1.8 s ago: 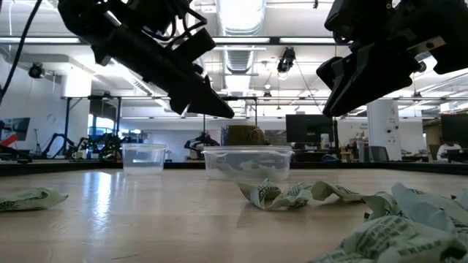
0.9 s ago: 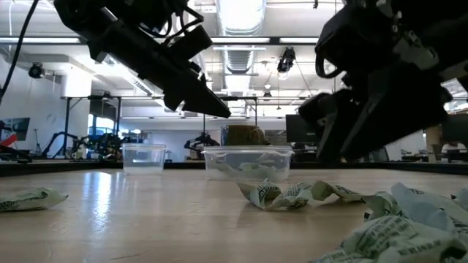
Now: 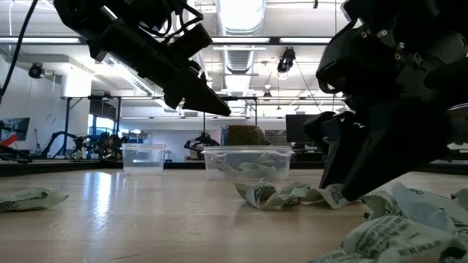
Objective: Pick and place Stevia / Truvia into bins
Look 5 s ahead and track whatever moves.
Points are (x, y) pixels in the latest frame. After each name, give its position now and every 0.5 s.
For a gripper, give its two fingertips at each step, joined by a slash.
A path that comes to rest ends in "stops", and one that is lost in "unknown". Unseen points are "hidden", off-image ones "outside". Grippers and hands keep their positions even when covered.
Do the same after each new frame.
crumpled green sweetener packet: (331, 196) (313, 169) (296, 142) (279, 121) (265, 125) (256, 163) stops
crumpled green sweetener packet: (29, 199) (29, 199) (29, 199) (29, 199) (29, 199) (29, 199) (29, 199) (29, 199) (82, 165) (136, 131) (205, 113)
robot's left gripper: (225, 109)/(227, 113) (226, 109)/(227, 113) (226, 109)/(227, 113) (198, 116)/(198, 120) (148, 94)/(137, 92) (89, 89)/(65, 79) (77, 100)/(51, 90) (8, 162)/outside (19, 204)/outside (106, 148)/(106, 148) (200, 119)/(200, 119)
robot's right gripper: (345, 201)/(328, 198) (340, 192)/(339, 191) (300, 120)/(299, 119) (280, 122)/(280, 121) (266, 125)/(266, 125) (259, 139)/(259, 136) (267, 128)/(260, 126) (270, 131)/(264, 129) (270, 132)/(265, 130) (275, 123)/(270, 122) (289, 110)/(286, 111)

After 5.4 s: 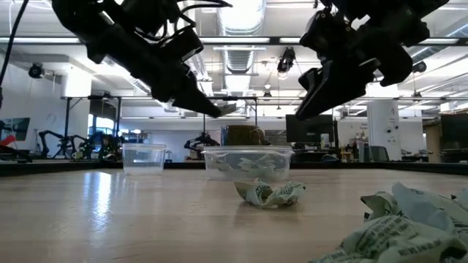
crumpled green sweetener packet: (222, 111) (232, 113) (242, 138) (246, 164) stops
robot's left gripper: (217, 114)/(217, 114) (225, 120)/(225, 120) (230, 128)/(230, 128) (223, 120)/(223, 123) (129, 108)/(115, 106) (23, 125)/outside outside outside outside outside (70, 156)/(70, 156)

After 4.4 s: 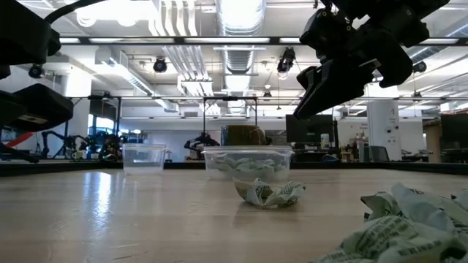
crumpled green sweetener packet: hidden hidden (160, 123) (217, 112) (224, 129) (227, 157) (227, 162) stops
robot's left gripper: outside (30, 172)/(30, 172) (170, 125)/(170, 125) (214, 115)/(214, 115) (221, 129)/(221, 129) (223, 126)/(225, 129) (218, 122)/(220, 127) (215, 117)/(217, 122) (218, 113)/(220, 118) stops
robot's right gripper: (300, 117)/(297, 118) (300, 117)/(297, 118) (300, 117)/(297, 118) (302, 119)/(299, 119) (304, 121)/(301, 121) (303, 121)/(301, 121) (324, 120)/(318, 122) (420, 144)/(409, 147) outside/(460, 160) outside/(450, 197) outside/(457, 204)

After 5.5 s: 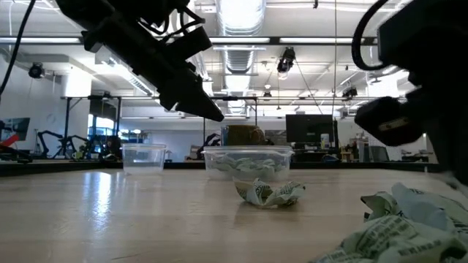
crumpled green sweetener packet: (454, 183) (307, 110) (281, 116) (263, 130) (258, 157) (257, 163) stops
robot's left gripper: (218, 114)/(220, 118) (215, 111)/(216, 116) (197, 96)/(197, 100) (195, 91)/(194, 95) (194, 92)/(193, 95) (193, 93)/(192, 96) (195, 91)/(194, 94) stops
robot's right gripper: (465, 186)/(465, 186) (305, 106)/(305, 106) (269, 116)/(269, 116) (264, 118)/(264, 118) (275, 125)/(273, 121) (381, 131)/(364, 135) outside outside outside outside (453, 167)/(452, 167)

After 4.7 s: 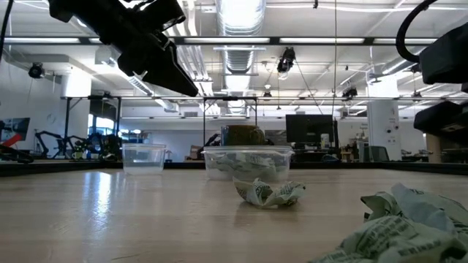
crumpled green sweetener packet: hidden hidden (307, 119) (275, 134) (274, 144) (271, 160) stops
robot's left gripper: (195, 91)/(195, 94) (195, 91)/(195, 94) (195, 91)/(195, 94) (195, 91)/(194, 94) (195, 91)/(194, 94) (103, 114)/(88, 113) outside outside outside outside (77, 148)/(76, 149)
robot's right gripper: outside (372, 124)/(371, 123) (297, 113)/(297, 113) (276, 129)/(276, 129) (274, 132)/(275, 130) (273, 133)/(273, 128) (273, 133)/(272, 130) (269, 128)/(267, 126) (269, 128)/(267, 126) (269, 128)/(267, 126) (277, 136)/(276, 134)

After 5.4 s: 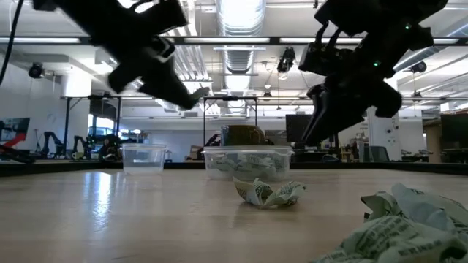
crumpled green sweetener packet: (197, 96) (238, 122) (247, 133) (248, 143) (247, 153) (246, 159) stops
robot's left gripper: (190, 106)/(190, 107) (230, 128)/(230, 129) (239, 141)/(239, 142) (239, 131)/(239, 139) (150, 112)/(140, 112) outside outside outside outside outside outside
robot's right gripper: (307, 145)/(305, 144) (334, 151)/(332, 149) (338, 152)/(335, 151) (337, 153)/(335, 151) (336, 152)/(333, 151) (325, 145)/(322, 144) (321, 143)/(319, 142) (320, 142)/(318, 141) (314, 138)/(312, 137) (313, 137)/(311, 136) (310, 135)/(308, 134)

